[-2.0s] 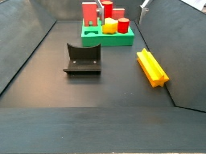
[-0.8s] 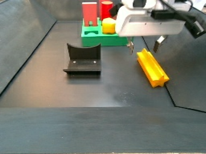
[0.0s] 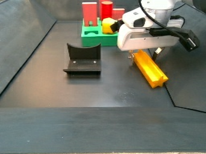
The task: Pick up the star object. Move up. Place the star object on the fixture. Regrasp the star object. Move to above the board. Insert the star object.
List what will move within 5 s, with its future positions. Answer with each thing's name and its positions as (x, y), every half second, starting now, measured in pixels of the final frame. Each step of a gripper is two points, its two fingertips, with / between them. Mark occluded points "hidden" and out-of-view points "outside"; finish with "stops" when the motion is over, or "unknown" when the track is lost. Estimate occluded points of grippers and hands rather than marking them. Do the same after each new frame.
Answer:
yellow star peg: (150, 68) (152, 68) (153, 68) (153, 65) (156, 58) (159, 47) (163, 37) (154, 30) (145, 23) (136, 16) (123, 16)
gripper: (132, 64)/(152, 61) (138, 63)/(147, 62) (139, 64)/(148, 62) (139, 61)/(147, 60) (140, 54)/(150, 53) (142, 45)/(152, 44) (145, 33)/(155, 32) (149, 18)/(160, 17) (138, 16)/(150, 16) (126, 15)/(138, 15) (115, 14)/(127, 15)

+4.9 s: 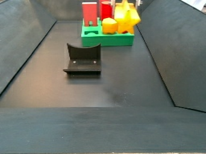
yellow star peg: (126, 16) (112, 17) (103, 18) (97, 21) (91, 25) (86, 28) (85, 36) (84, 45) (84, 47) stops
gripper: (117, 15)/(129, 15) (106, 13)/(117, 13) (97, 11)/(108, 12) (88, 10)/(99, 10) (81, 8)/(93, 8) (80, 14)/(91, 14) (80, 31)/(91, 31) (74, 36)/(96, 36) (71, 20)/(95, 20) (68, 3)/(94, 3) outside

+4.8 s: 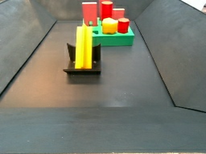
yellow star peg: (84, 47) (84, 47) (84, 47) (84, 47) (84, 47) (84, 47) (84, 47) (84, 46) (84, 46) (83, 39) (80, 22)
gripper: outside outside outside outside outside outside outside (71, 22)/(96, 20) (73, 38)/(95, 36) (77, 32)/(88, 31) (74, 13)/(86, 12)

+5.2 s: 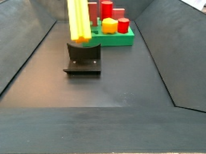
yellow star peg: (79, 14) (77, 6) (76, 1) hidden hidden hidden hidden (128, 0) (124, 5) (121, 9) (121, 10)
gripper: (72, 5)/(85, 4) outside outside outside outside outside outside outside outside outside outside

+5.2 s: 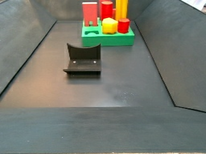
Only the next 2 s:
yellow star peg: (121, 10) (121, 10) (120, 12) (119, 14) (117, 15)
green board with pegs: (108, 32) (106, 30) (105, 29) (103, 29) (102, 28)
gripper: outside outside/(126, 1) (119, 1)/(125, 2) (119, 3)/(125, 4) (114, 7)/(120, 9)

